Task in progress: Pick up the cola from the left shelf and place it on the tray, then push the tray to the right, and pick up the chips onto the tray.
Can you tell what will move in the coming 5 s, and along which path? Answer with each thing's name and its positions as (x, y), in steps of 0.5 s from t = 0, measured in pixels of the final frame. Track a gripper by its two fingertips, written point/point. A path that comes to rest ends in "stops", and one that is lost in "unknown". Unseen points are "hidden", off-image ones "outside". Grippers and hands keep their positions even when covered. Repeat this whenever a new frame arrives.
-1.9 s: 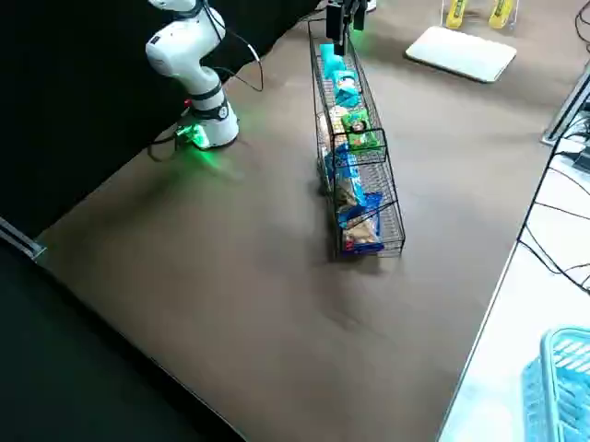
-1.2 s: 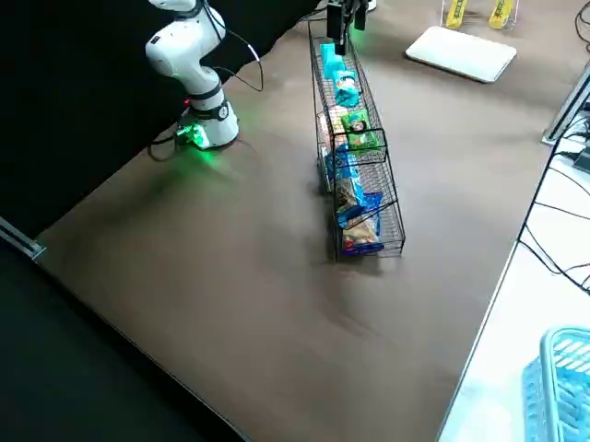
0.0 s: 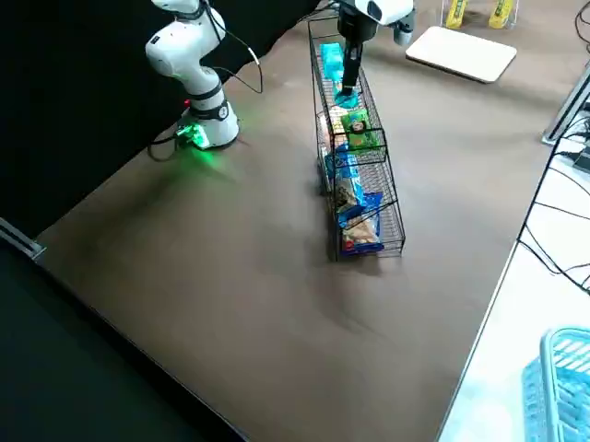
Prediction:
teal chips bag: (346, 89) (345, 85) (345, 82) (345, 80) (345, 79) (345, 76) (347, 65) (355, 48) (363, 32) (372, 21) (383, 16)
red cola bottle: hidden hidden hidden hidden hidden hidden (481, 6) (477, 17) (472, 27) (469, 33) (469, 33)
left gripper: (347, 95)/(346, 81) (347, 94)/(346, 82) (348, 94)/(347, 84) (348, 90)/(348, 81) (350, 86)/(349, 77) (351, 80)/(350, 71) (352, 68)/(351, 58) (359, 50)/(358, 41) (367, 32)/(365, 24) (375, 21)/(373, 13) (384, 16)/(382, 8)

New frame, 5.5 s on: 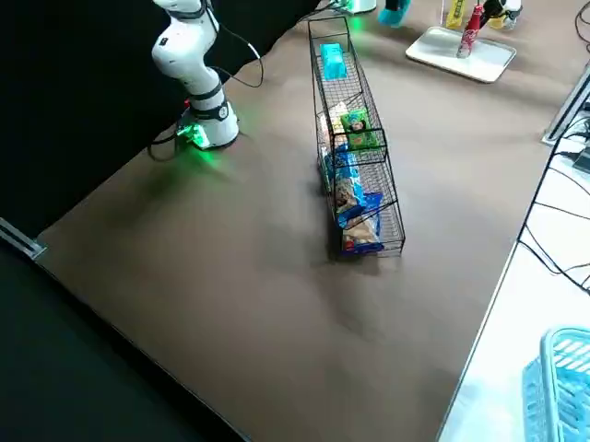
teal chips bag: (394, 11) (395, 25) (396, 38) (399, 53) (404, 73) (404, 86) (405, 98) (405, 110) (403, 107) (401, 103) (400, 103)
red cola bottle: (469, 33) (464, 39) (459, 45) (446, 57) (419, 81) stops
white rectangular tray: (461, 53) (456, 60) (451, 66) (439, 77) (413, 99) stops
left gripper: (392, 11)/(390, 4) (394, 26)/(394, 18) (396, 40)/(398, 32) (399, 57)/(402, 49) (405, 78)/(407, 70) (408, 92)/(408, 83) (410, 106)/(409, 96) (413, 118)/(410, 107) (416, 111)/(410, 104) (419, 103)/(410, 101) (422, 96)/(415, 91)
right gripper: (479, 29)/(477, 21) (474, 33)/(471, 26) (469, 38)/(466, 31) (456, 49)/(452, 41) (428, 71)/(423, 64) outside outside outside outside outside outside

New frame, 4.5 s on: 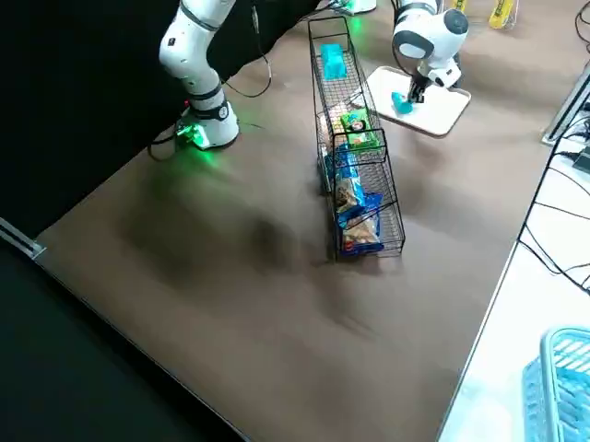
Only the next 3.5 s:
left gripper: (419, 102)/(410, 100) (422, 95)/(416, 90) (425, 88)/(421, 79) (422, 78)/(419, 66) (391, 52)/(387, 40) (378, 46)/(373, 33) (368, 43)/(363, 29) (357, 40)/(352, 25)

